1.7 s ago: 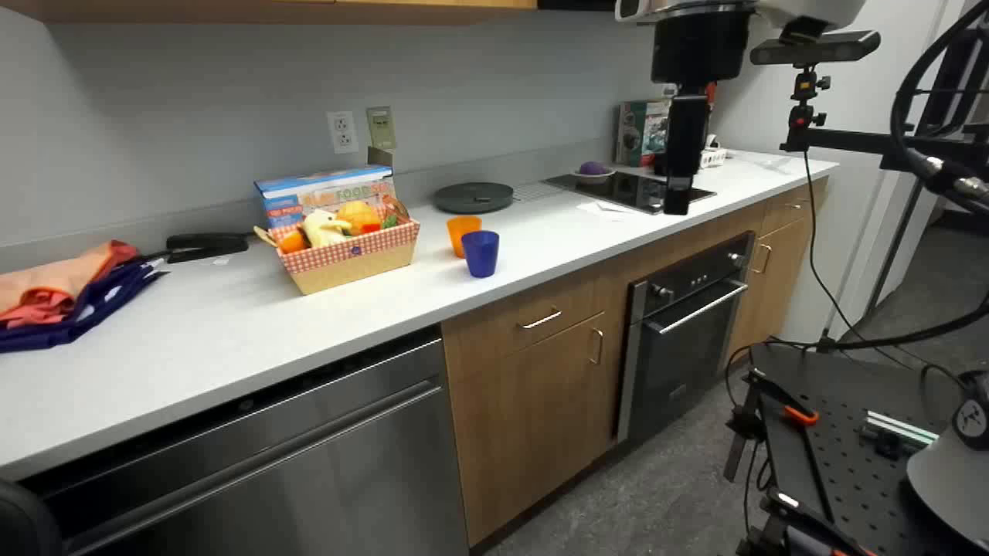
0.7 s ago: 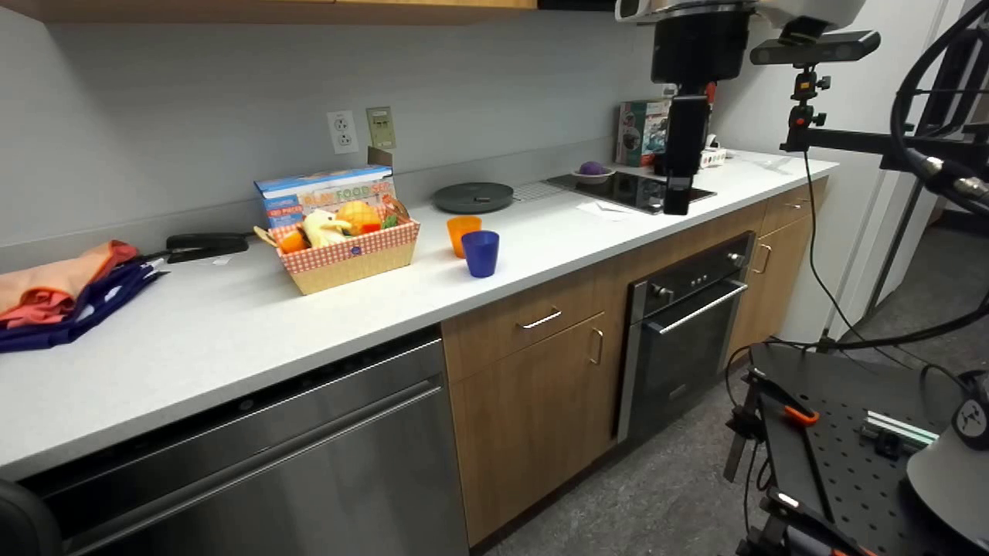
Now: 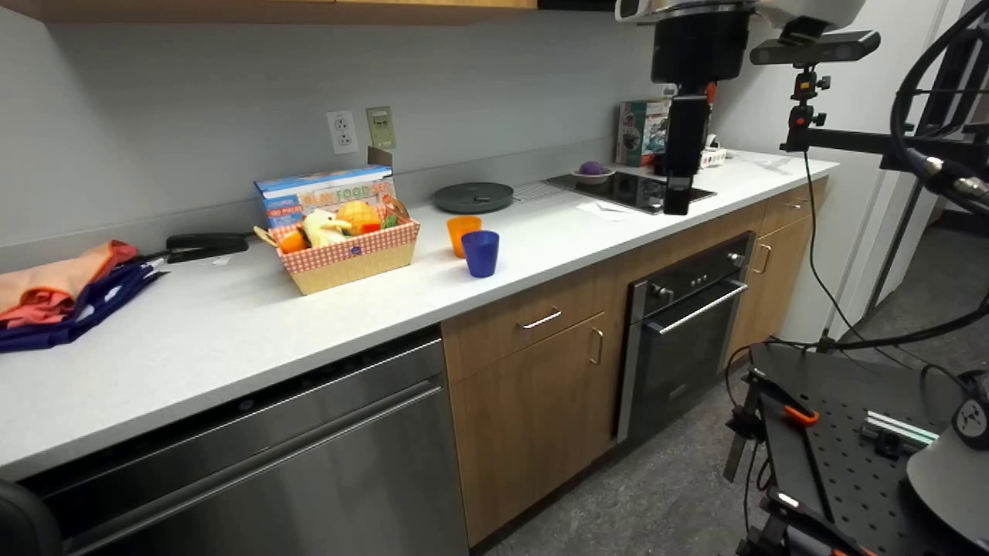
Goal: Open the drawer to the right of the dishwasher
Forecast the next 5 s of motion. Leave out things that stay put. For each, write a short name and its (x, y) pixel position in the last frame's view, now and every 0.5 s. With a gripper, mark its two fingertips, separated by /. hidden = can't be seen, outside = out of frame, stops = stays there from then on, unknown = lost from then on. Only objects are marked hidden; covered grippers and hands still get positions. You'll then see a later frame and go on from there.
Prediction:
gripper: (678, 191)/(675, 211) (677, 194)/(672, 215) (675, 202)/(669, 223) (647, 226)/(638, 250) (645, 229)/(640, 257) (643, 232)/(640, 260) (606, 249)/(616, 275) (578, 242)/(585, 261) (574, 252)/(582, 270) (573, 251)/(581, 269) (562, 248)/(574, 266)

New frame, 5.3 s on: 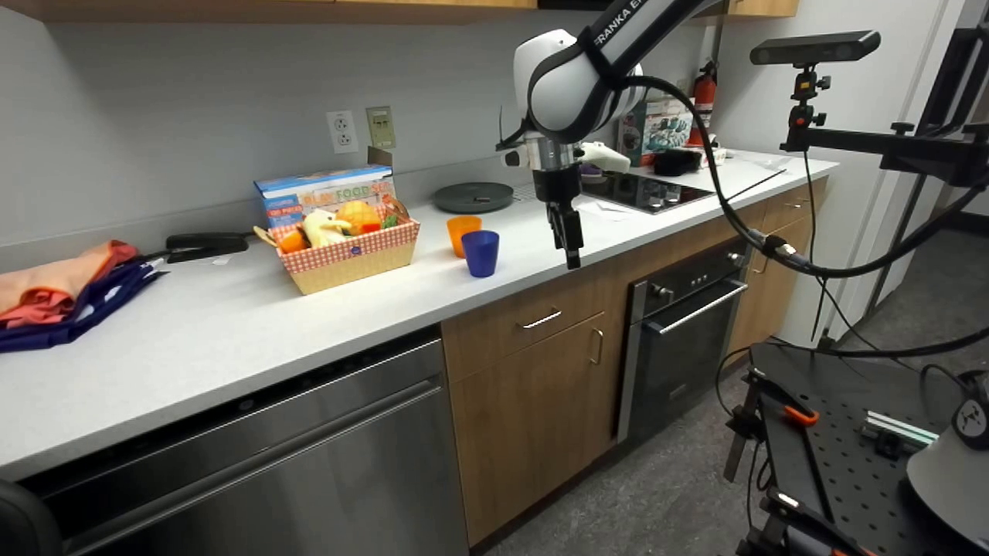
gripper: (562, 248)/(574, 266) (562, 265)/(573, 285) (559, 300)/(572, 324) (569, 318)/(581, 348) (564, 308)/(577, 340) (549, 305)/(563, 338) (545, 314)/(557, 347) (542, 319)/(554, 351) (542, 319)/(551, 352) (543, 320)/(548, 352) (544, 330)/(547, 362)

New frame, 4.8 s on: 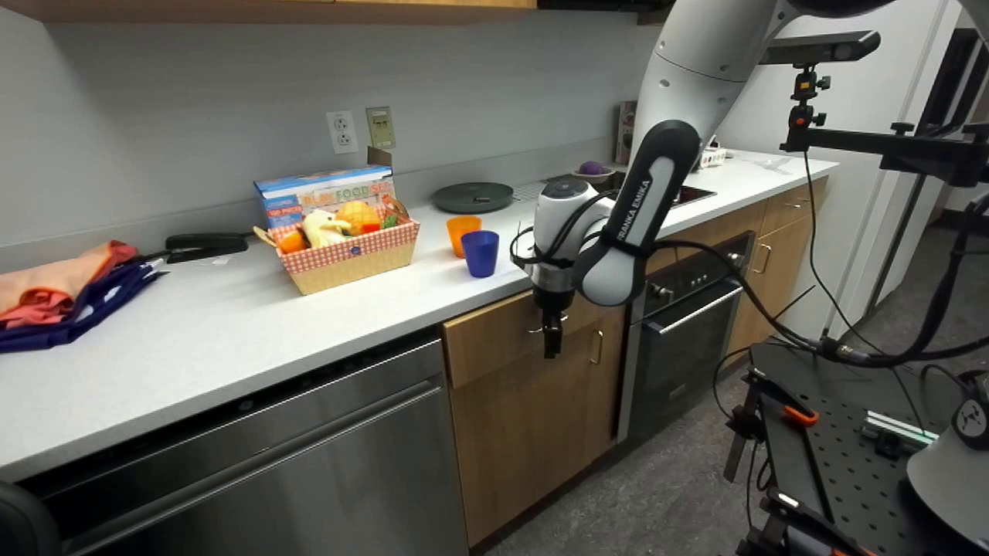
gripper: (546, 324)/(549, 355) (543, 363)/(548, 398) (552, 367)/(560, 403) (564, 301)/(576, 335) (554, 268)/(564, 300) (551, 271)/(559, 303) (552, 280)/(559, 310) (551, 283)/(557, 313) (547, 293)/(552, 322) (544, 296)/(549, 324) (540, 301)/(544, 327)

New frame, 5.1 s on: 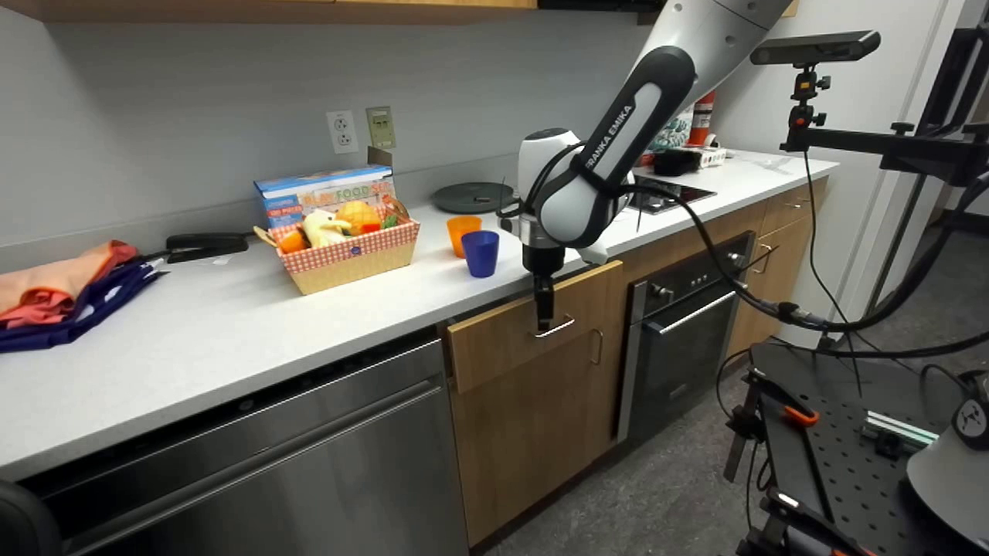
gripper: (540, 301)/(544, 328) (558, 306)/(562, 335) (569, 294)/(574, 326) (556, 279)/(563, 313) (548, 282)/(555, 316) (539, 289)/(546, 323) (532, 294)/(539, 328) (532, 294)/(539, 328) (527, 299)/(531, 331) (523, 339)/(525, 371) (535, 341)/(538, 372)

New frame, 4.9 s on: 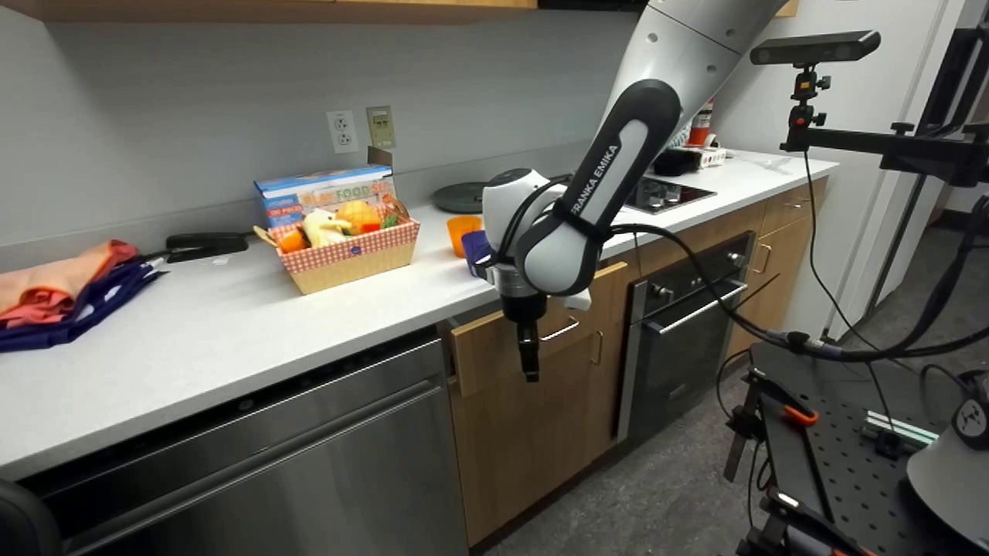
wooden drawer with metal handle: (541, 327) (541, 327) (541, 327) (541, 327) (541, 327) (541, 327) (541, 329) (544, 332) (550, 338) (560, 348) (574, 362)
gripper: (531, 346)/(533, 378) (537, 320)/(542, 351) (529, 300)/(537, 332) (526, 292)/(534, 324) (525, 295)/(533, 328) (524, 299)/(531, 331) (524, 301)/(530, 333) (519, 317)/(524, 347) (531, 337)/(535, 366) (554, 353)/(559, 383) (586, 370)/(592, 400)

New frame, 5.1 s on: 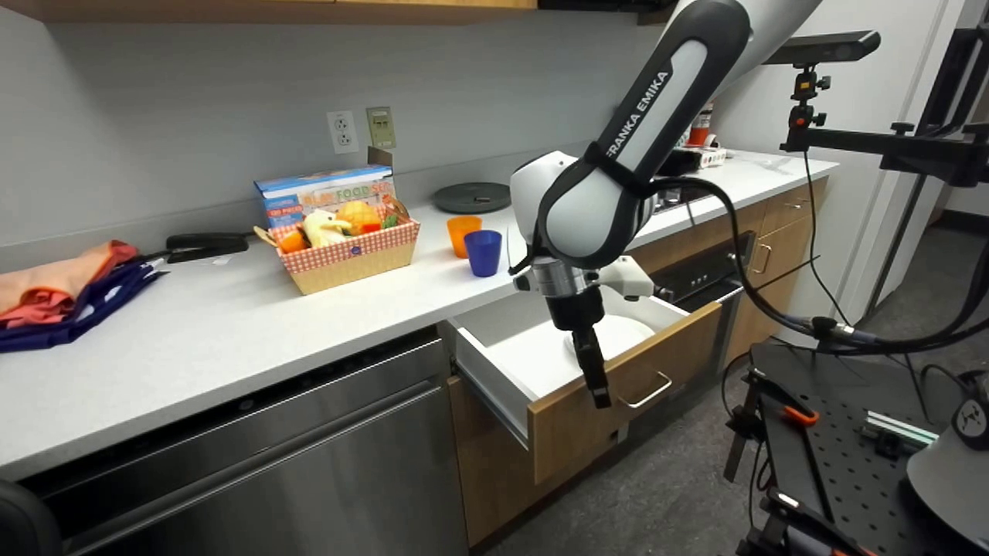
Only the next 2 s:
gripper: (596, 374)/(604, 403) (613, 364)/(622, 393) (624, 309)/(631, 336) (612, 271)/(611, 296) (599, 266)/(594, 291)

